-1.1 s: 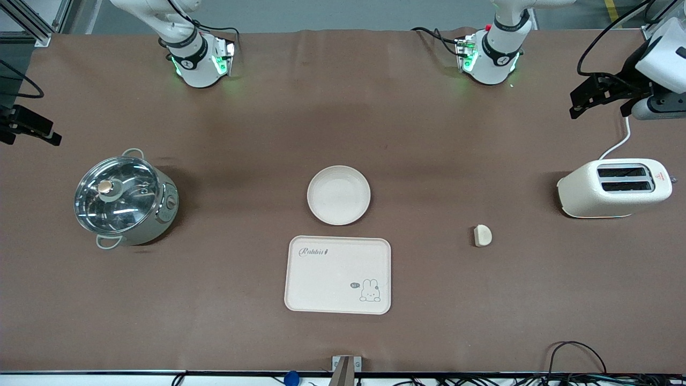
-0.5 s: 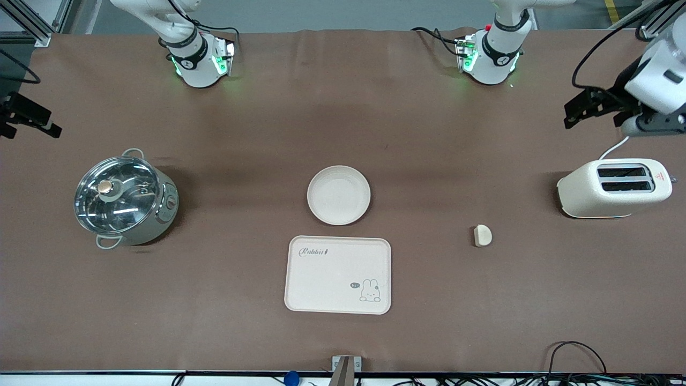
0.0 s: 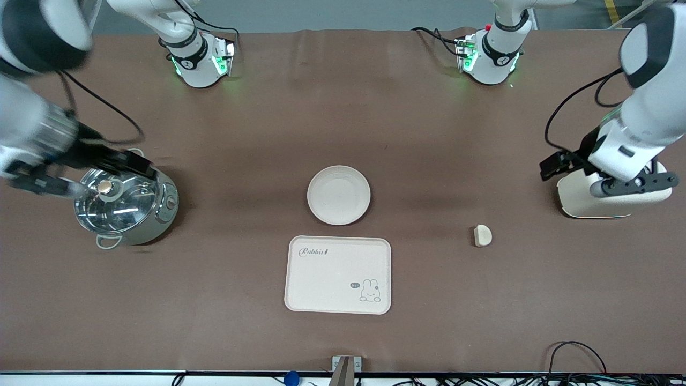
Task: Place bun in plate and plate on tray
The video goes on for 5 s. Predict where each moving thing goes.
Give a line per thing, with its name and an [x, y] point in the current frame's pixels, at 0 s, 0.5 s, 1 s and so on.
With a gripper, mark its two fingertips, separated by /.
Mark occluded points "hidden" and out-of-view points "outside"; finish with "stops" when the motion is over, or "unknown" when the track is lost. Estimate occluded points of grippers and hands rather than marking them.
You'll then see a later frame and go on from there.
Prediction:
small cream bun: [482, 235] [482, 235] [482, 235] [471, 229] [452, 217] [427, 198] hidden hidden hidden [349, 192] [351, 206]
round cream plate: [339, 195] [339, 195] [339, 195] [339, 195] [339, 195] [339, 195] [339, 195] [339, 195] [340, 196] [342, 201] [342, 216]
robot's left gripper: [544, 178]/[583, 173] [506, 221]/[538, 217] [480, 244]/[509, 242] [474, 244]/[492, 242] [452, 225]/[461, 223] [395, 196]/[404, 193] [346, 187]/[354, 182] [341, 191]/[351, 183] [346, 213]/[368, 196] [438, 217]/[470, 203] [508, 183]/[550, 174]
robot's right gripper: [121, 172]/[155, 176] [231, 195]/[260, 200] [277, 185]/[305, 190] [279, 191]/[306, 195] [289, 192]/[315, 195] [294, 191]/[319, 194] [299, 193]/[316, 194] [302, 195]/[314, 196] [307, 196]/[310, 196] [311, 197]/[312, 197] [310, 208]/[311, 208]

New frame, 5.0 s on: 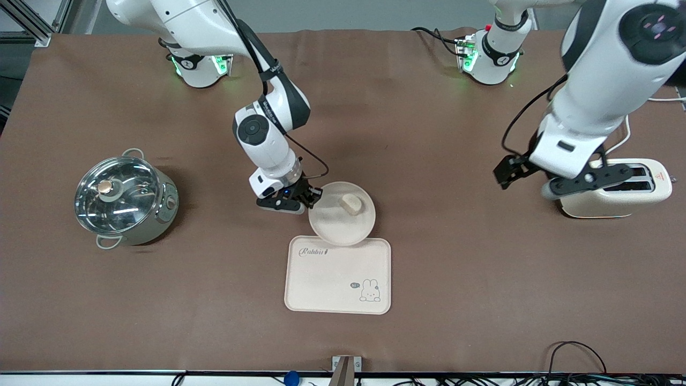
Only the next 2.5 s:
small cream bun: [352, 204] [347, 242] [344, 266] stops
round cream plate: [342, 213] [336, 251] [332, 275] stops
robot's left gripper: [504, 185]/[546, 176] [553, 146]/[602, 142] [581, 121]/[629, 121] [574, 121]/[621, 122] stops
robot's right gripper: [310, 206]/[311, 206] [304, 247]/[305, 248] [303, 261]/[305, 261] [300, 260]/[308, 264] [291, 256]/[314, 268] [270, 244]/[297, 254]

